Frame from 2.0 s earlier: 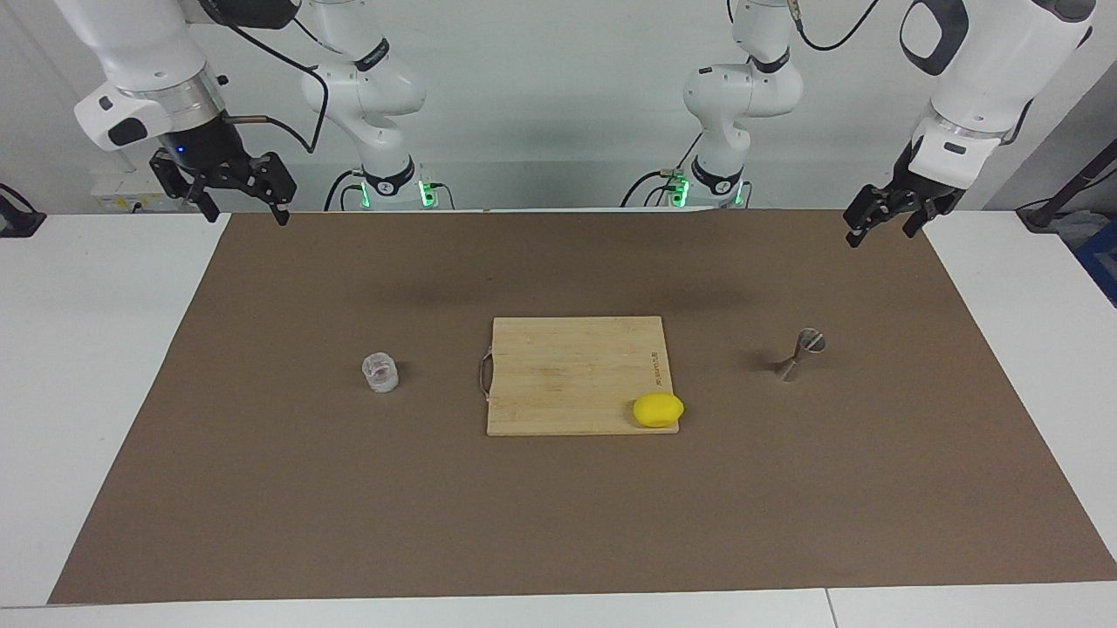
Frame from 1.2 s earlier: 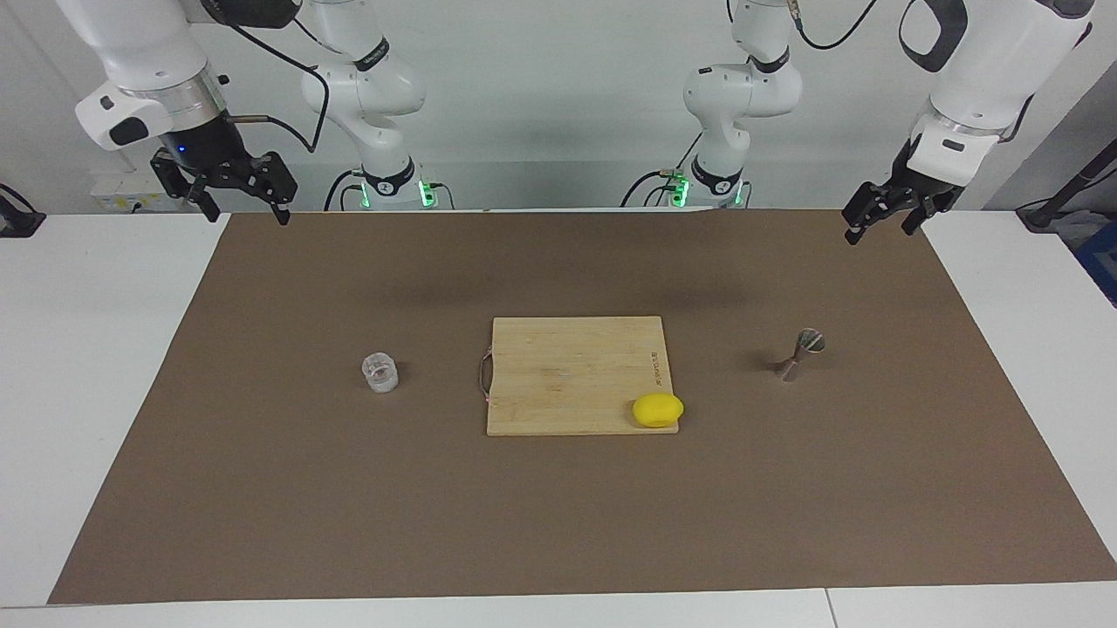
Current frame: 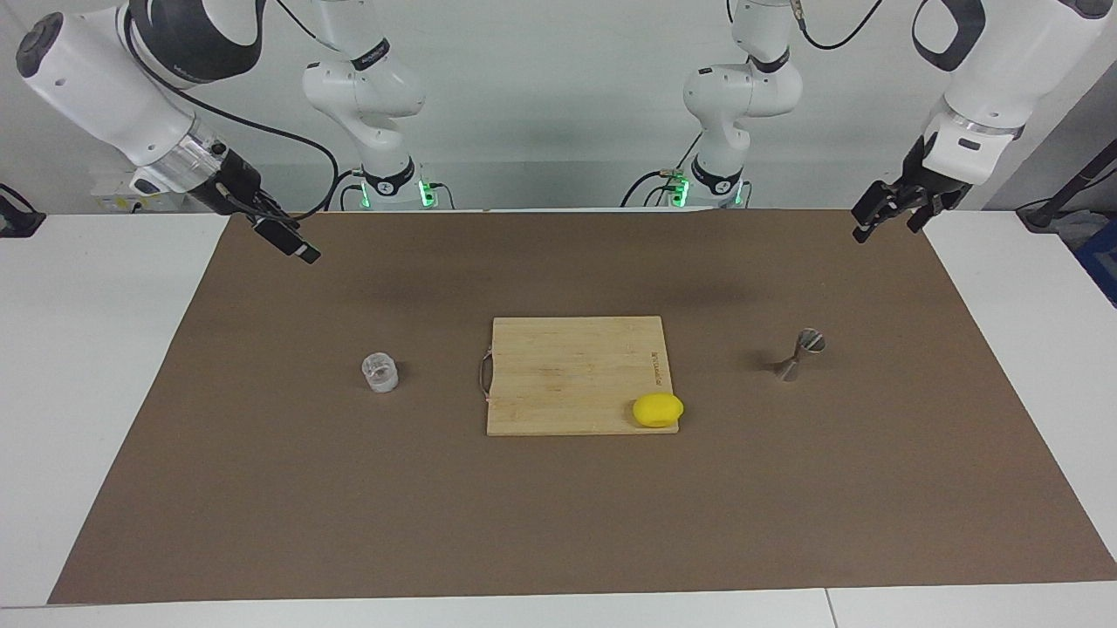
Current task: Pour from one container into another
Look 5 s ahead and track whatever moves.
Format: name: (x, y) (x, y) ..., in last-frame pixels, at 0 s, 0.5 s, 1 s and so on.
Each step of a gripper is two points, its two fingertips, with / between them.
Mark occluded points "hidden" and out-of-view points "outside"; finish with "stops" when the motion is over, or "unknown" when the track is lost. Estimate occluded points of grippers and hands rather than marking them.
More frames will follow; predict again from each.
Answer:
robot's left gripper: (863, 238)/(913, 228) (878, 273)/(924, 277) (880, 300)/(926, 330) (890, 316)/(933, 356) (864, 330)/(899, 374) (845, 318)/(876, 361) (816, 319)/(842, 359) (806, 322)/(831, 361) (802, 321)/(828, 361) (793, 322)/(818, 361) (794, 323)/(817, 360)
robot's right gripper: (296, 231)/(315, 257) (314, 248)/(315, 281) (322, 285)/(309, 327) (337, 299)/(323, 346) (344, 313)/(334, 360) (350, 334)/(337, 381) (364, 341)/(354, 386) (378, 351)/(367, 396) (384, 354)/(373, 399) stops

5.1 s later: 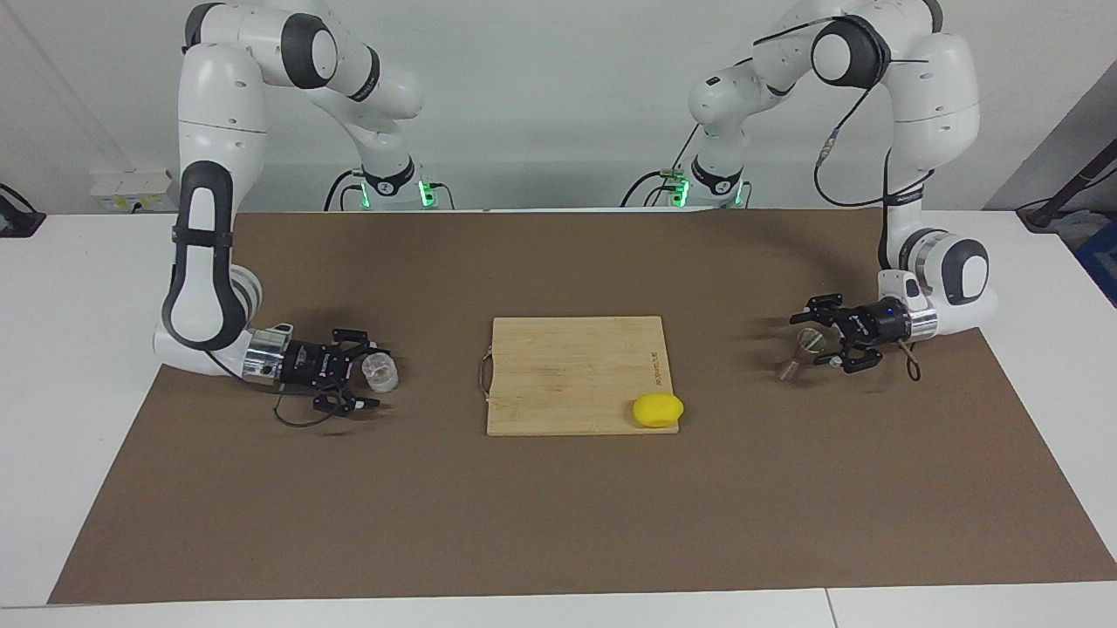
small clear glass cup: (379, 372) (379, 373) (380, 373) (380, 373) (380, 373) (380, 372) (380, 373) (380, 374) (395, 359) (417, 342) (439, 333)
metal jigger: (801, 356) (801, 356) (799, 355) (791, 353) (760, 345) (714, 331) (662, 338) (609, 347) (577, 350) stops
robot's left gripper: (795, 321)/(817, 358) (795, 323)/(816, 356) (796, 329)/(810, 351) (792, 329)/(805, 351) (763, 320)/(772, 344) (704, 308)/(709, 333) (653, 319)/(659, 345) (594, 329)/(601, 356) (562, 330)/(571, 356) stops
robot's right gripper: (390, 358)/(381, 402) (392, 363)/(385, 398) (393, 362)/(386, 398) (396, 361)/(389, 397) (394, 360)/(387, 398) (393, 360)/(386, 398) (395, 364)/(389, 394) (395, 367)/(390, 391) (409, 354)/(408, 375) (432, 333)/(432, 357) (464, 326)/(464, 351)

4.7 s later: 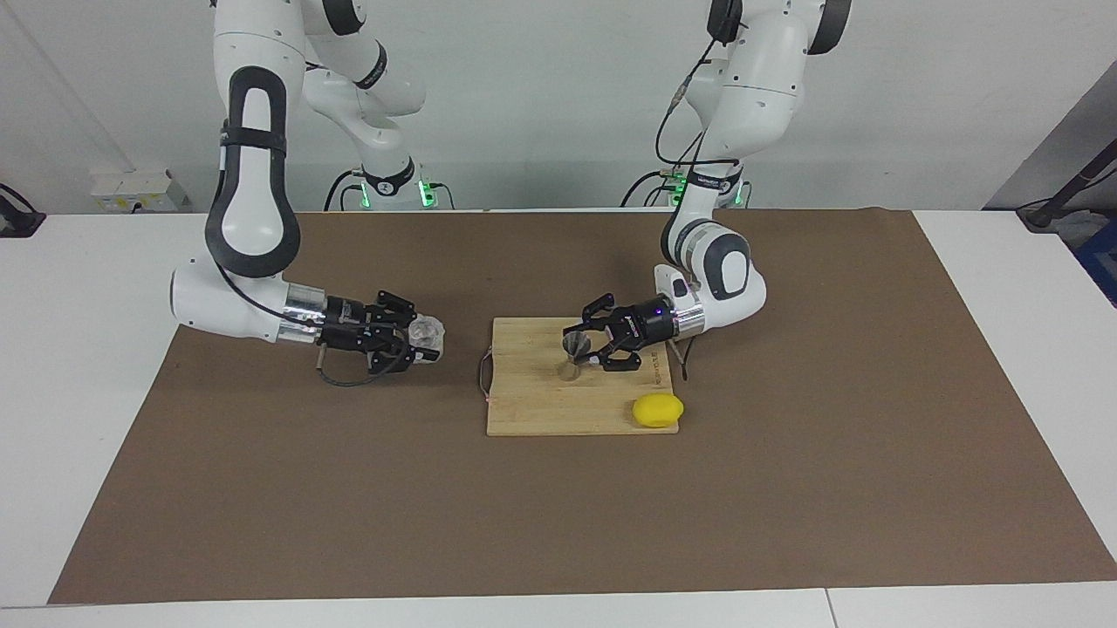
small clear glass cup: (424, 337) (447, 331) (477, 326) (501, 324) (512, 327) (533, 328) (538, 326) (543, 324) stops
robot's left gripper: (565, 337)/(575, 362) (559, 336)/(569, 360) (561, 327)/(580, 371) (562, 326)/(580, 370) (564, 317)/(581, 360) (592, 320)/(611, 363) (647, 319)/(667, 361) (706, 305)/(724, 346) (767, 285)/(783, 325) (832, 263)/(848, 303) (866, 221)/(885, 263)
robot's right gripper: (443, 329)/(442, 354) (476, 323)/(477, 348) (490, 320)/(492, 345) (510, 321)/(511, 347) (522, 327)/(522, 352) (539, 325)/(539, 350) (542, 322)/(546, 345) stops

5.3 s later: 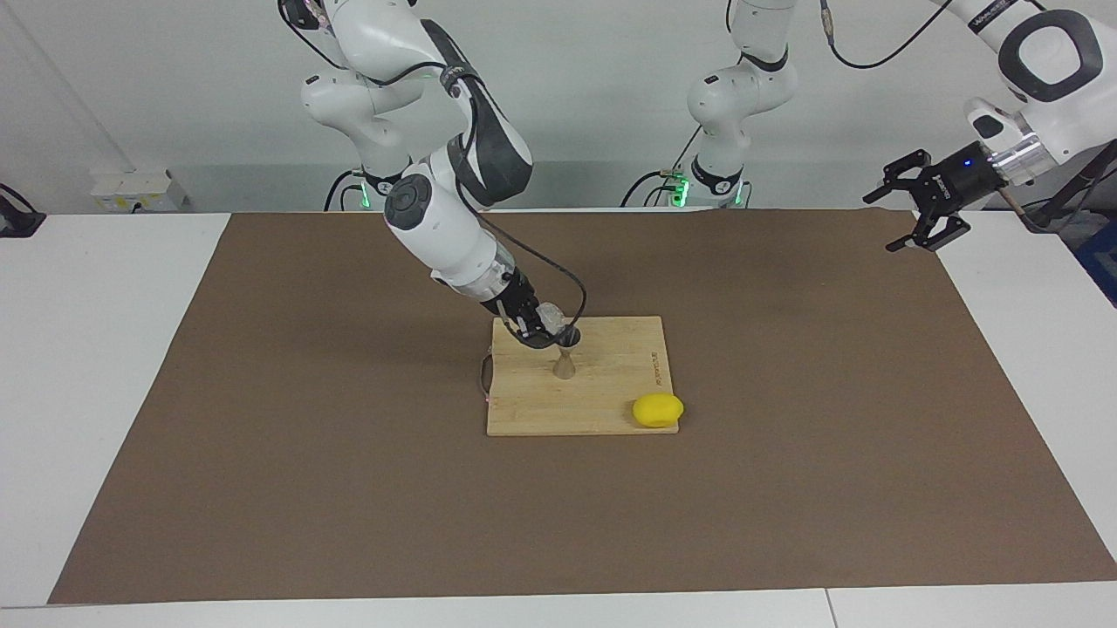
robot's left gripper: (869, 199)/(891, 244) (841, 183)/(878, 225) (837, 174)/(888, 203) (840, 179)/(892, 185) (844, 182)/(895, 182) (850, 186)/(902, 184) (839, 215)/(894, 208) (842, 231)/(896, 224) (841, 232)/(896, 226) (842, 239)/(896, 232) (841, 248)/(895, 242)

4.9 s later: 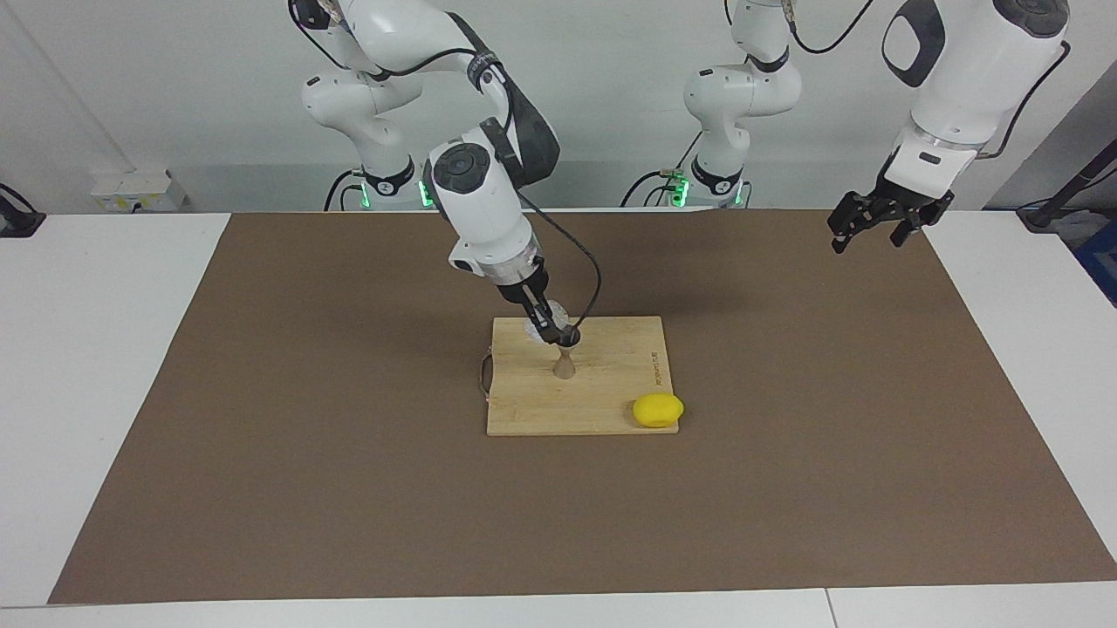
small clear glass cup: (550, 321) (548, 321) (540, 324) (502, 336) (415, 359) (396, 368) (396, 374) (390, 378) stops
robot's left gripper: (841, 248)/(895, 241) (836, 247)/(891, 241) (832, 245)/(887, 239) (832, 245)/(887, 239) (832, 245)/(887, 239) (832, 245)/(887, 239) (834, 235)/(888, 228) (838, 225)/(893, 218) stops
robot's right gripper: (544, 320)/(553, 340) (540, 322)/(548, 343) (540, 323)/(543, 346) (491, 338)/(487, 365) (409, 363)/(396, 391) (412, 362)/(401, 387) (419, 370)/(411, 395) (405, 372)/(395, 396) stops

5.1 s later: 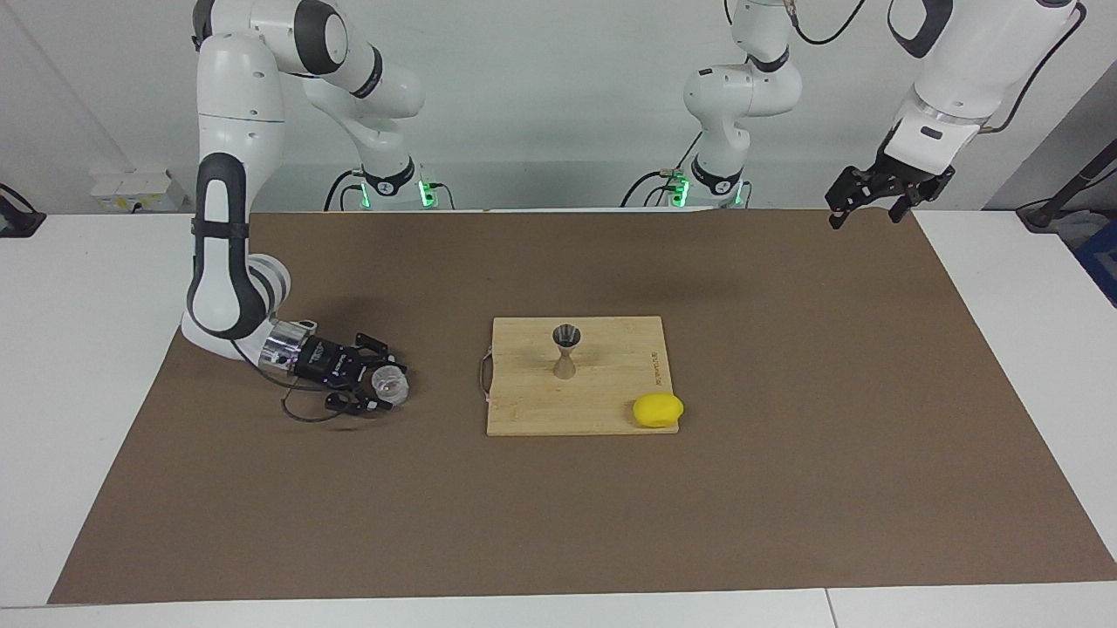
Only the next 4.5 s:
robot's right gripper: (406, 374)/(394, 405) (401, 365)/(384, 408) (374, 333)/(367, 373) (327, 329)/(345, 360) (301, 319)/(344, 341) (266, 285)/(322, 297) (230, 233)/(294, 243) (242, 233)/(304, 241) (238, 222)/(299, 230) (233, 221)/(295, 229)

